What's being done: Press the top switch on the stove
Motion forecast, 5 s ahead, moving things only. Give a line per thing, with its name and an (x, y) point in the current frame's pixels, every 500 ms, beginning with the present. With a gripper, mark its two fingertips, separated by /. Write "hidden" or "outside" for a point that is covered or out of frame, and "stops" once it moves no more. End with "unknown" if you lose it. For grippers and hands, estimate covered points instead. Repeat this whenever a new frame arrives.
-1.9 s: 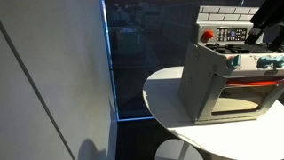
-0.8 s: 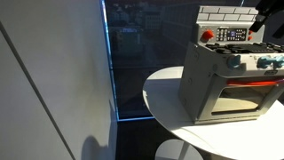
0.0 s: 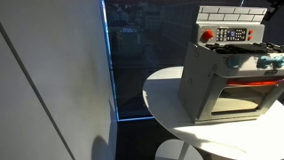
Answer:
black robot gripper: (265, 20)/(282, 27) (264, 25)/(282, 32) (264, 26)/(282, 33) (263, 27)/(282, 33) (263, 25)/(282, 33) (259, 27)/(282, 35) (256, 29)/(282, 36) (254, 30)/(281, 36) (255, 30)/(282, 36) (255, 31)/(282, 36) (253, 32)/(280, 36)

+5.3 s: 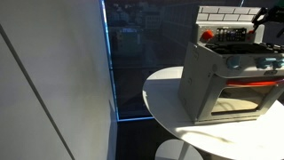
black robot gripper: (253, 32)/(278, 36) (253, 32)/(278, 36) (252, 32)/(277, 36) (252, 32)/(276, 36) (252, 32)/(276, 36) (251, 32)/(275, 36) (252, 33)/(277, 36) (254, 33)/(280, 36) (256, 33)/(282, 36) (271, 28)/(282, 32) outside

